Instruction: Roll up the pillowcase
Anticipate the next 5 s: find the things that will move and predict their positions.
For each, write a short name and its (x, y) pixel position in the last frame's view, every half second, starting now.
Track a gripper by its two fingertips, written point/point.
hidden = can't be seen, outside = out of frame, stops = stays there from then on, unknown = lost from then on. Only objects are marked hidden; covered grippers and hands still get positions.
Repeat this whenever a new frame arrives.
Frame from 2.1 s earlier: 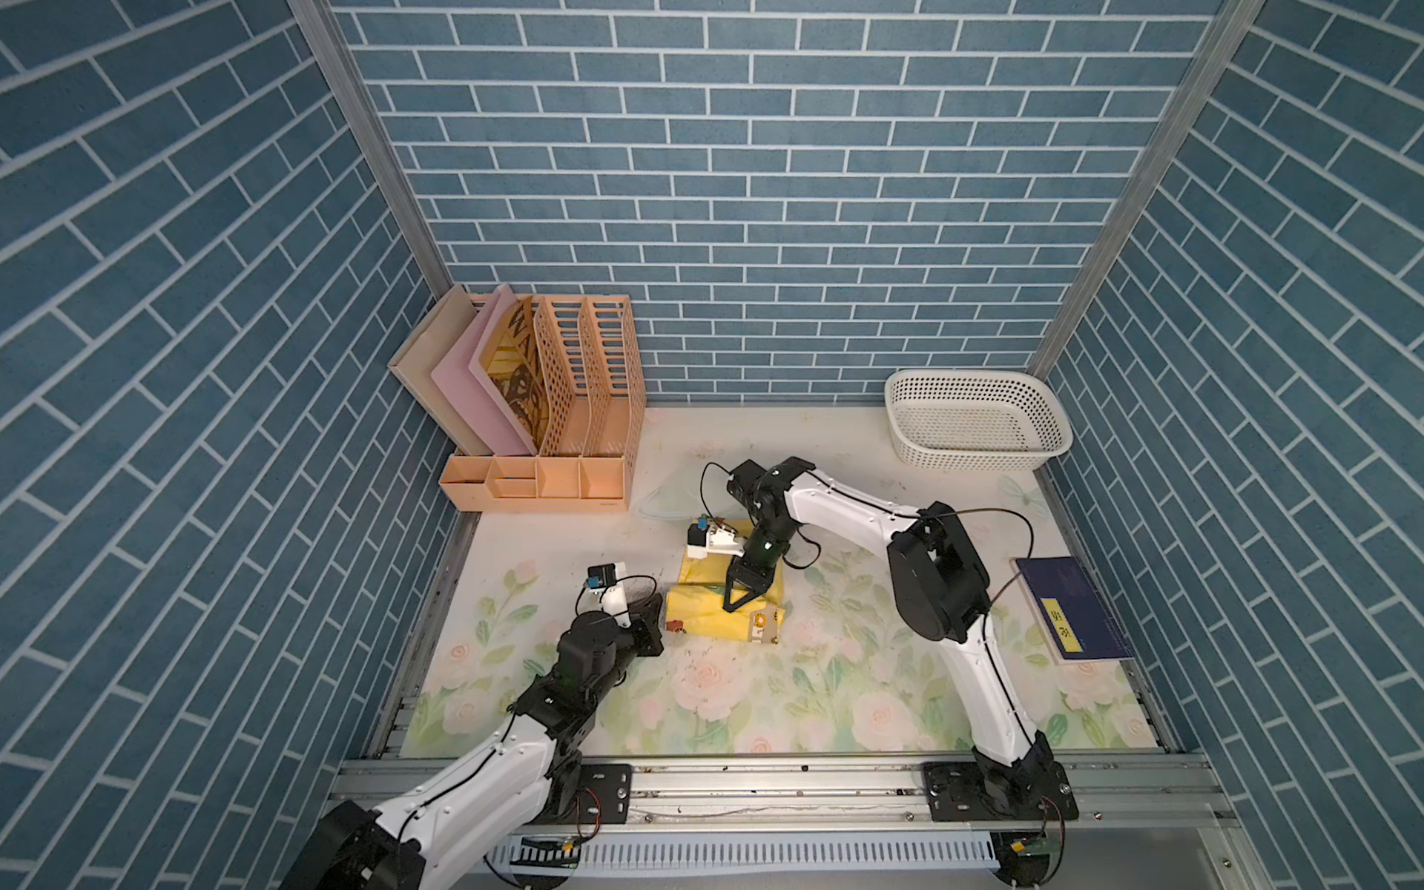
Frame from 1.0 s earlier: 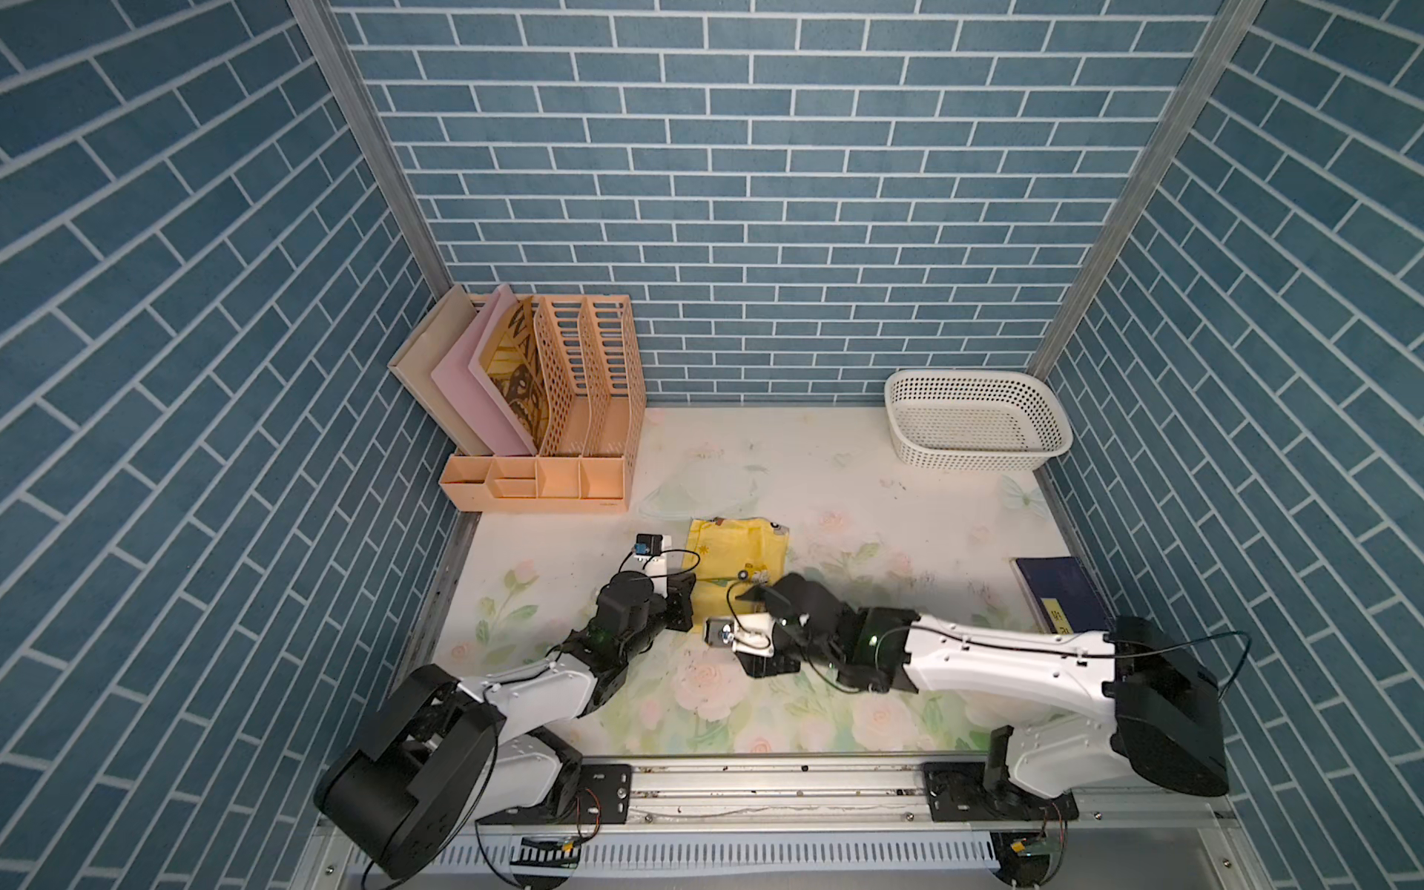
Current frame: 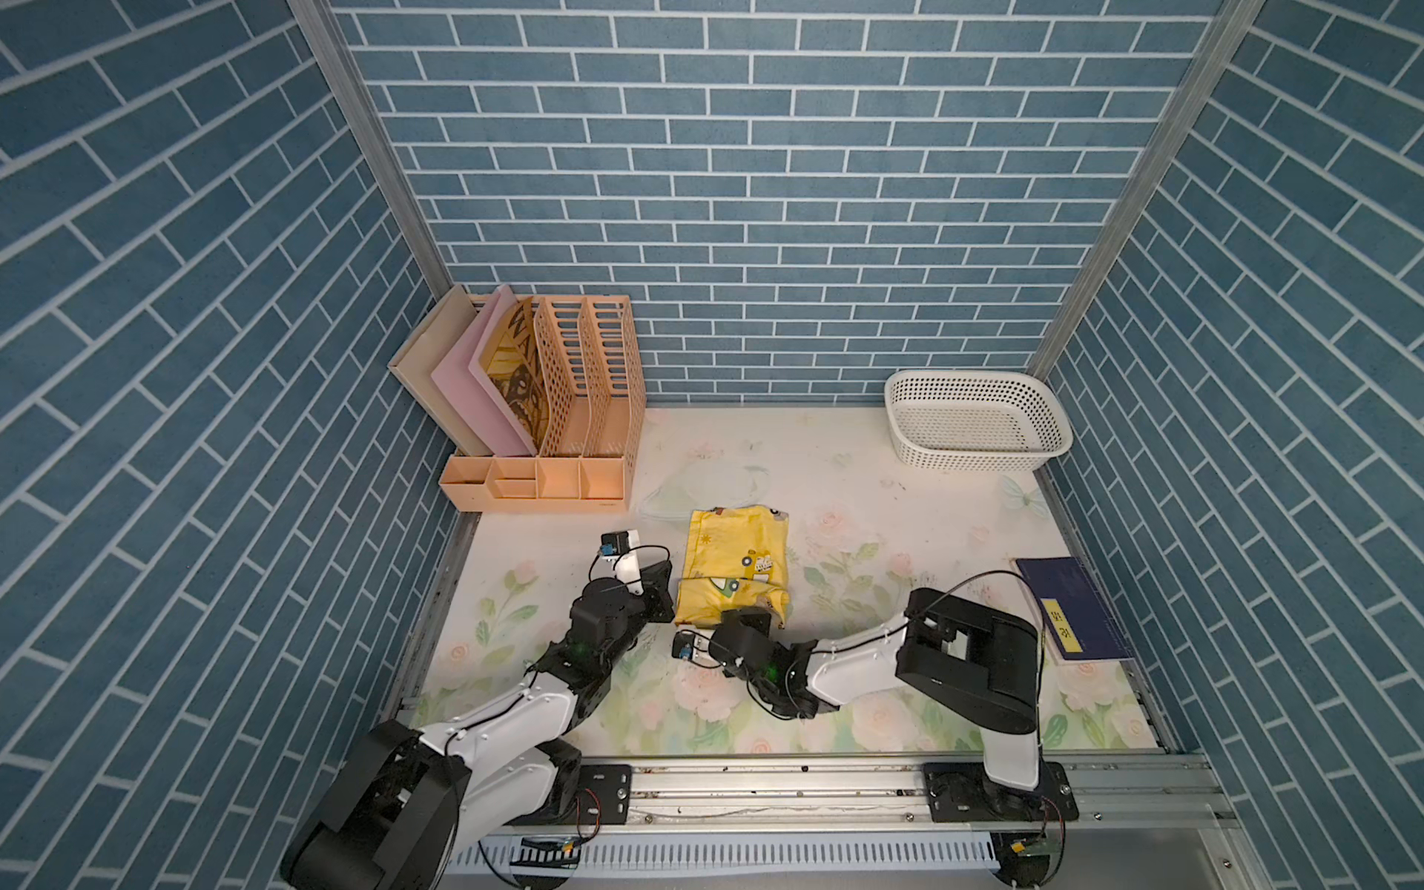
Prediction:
yellow patterned pillowcase: (732, 567) (732, 575) (729, 578) (729, 577) (730, 574) (730, 574) (731, 570) (736, 559) (730, 594) stops
robot's left gripper: (668, 563)/(669, 563) (663, 565)/(663, 565) (664, 570)/(665, 570) (692, 575)/(693, 575) (693, 572)/(694, 572) (693, 569)/(693, 569) (688, 566)/(688, 566) (663, 533)/(664, 533) (637, 546)/(637, 546) (639, 547)/(640, 547) (684, 563)/(685, 563)
robot's right gripper: (726, 614)/(726, 612) (726, 602)/(726, 600) (720, 591)/(721, 589) (718, 589)/(725, 575) (737, 570)/(755, 523) (736, 652)/(741, 600) (709, 602)/(715, 563) (717, 591)/(717, 588) (710, 602)/(710, 599) (713, 599)/(714, 598) (704, 596)/(713, 580)

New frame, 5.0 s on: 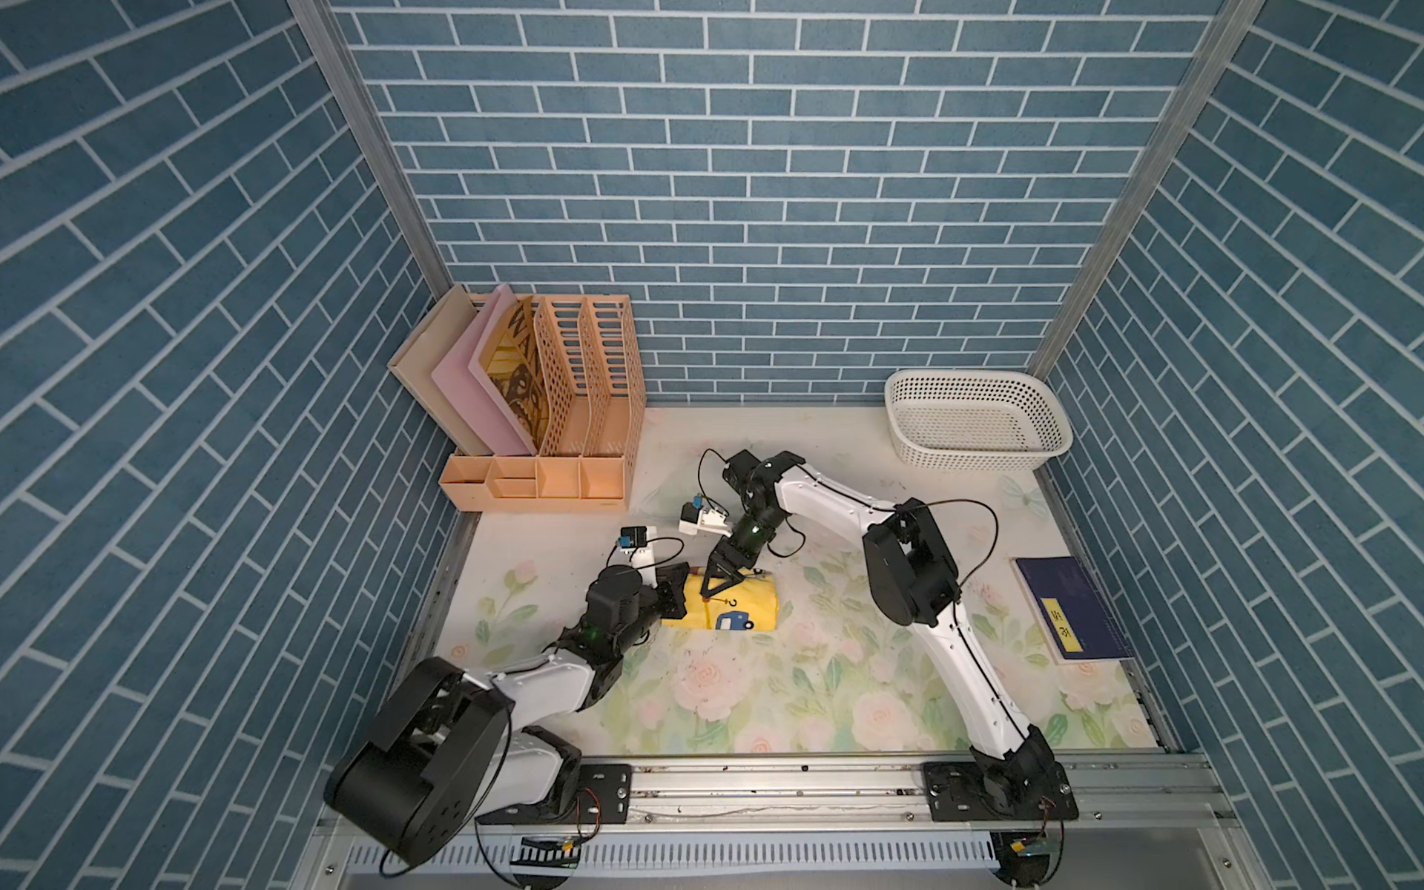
yellow patterned pillowcase: (725, 601) (722, 599) (721, 599) (724, 577) (742, 551) (823, 461) (919, 398) (951, 406) (955, 415) stops
robot's left gripper: (686, 566)/(687, 566) (694, 555)/(695, 555) (692, 556)/(693, 556) (689, 552)/(690, 552) (622, 507)/(625, 506) (617, 525)/(620, 524) (614, 528)/(616, 527) (613, 532)/(616, 531) (614, 521)/(617, 520) (573, 509)/(592, 500) (529, 530)/(569, 513)
robot's right gripper: (704, 595)/(714, 578) (743, 592)/(761, 536) (729, 632)/(738, 580) (714, 593)/(715, 584) (737, 579)/(738, 575) (829, 450)/(830, 447) (928, 382)/(929, 379) (946, 395)/(947, 392) (945, 415)/(953, 389) (949, 421)/(988, 379) (932, 515)/(988, 517)

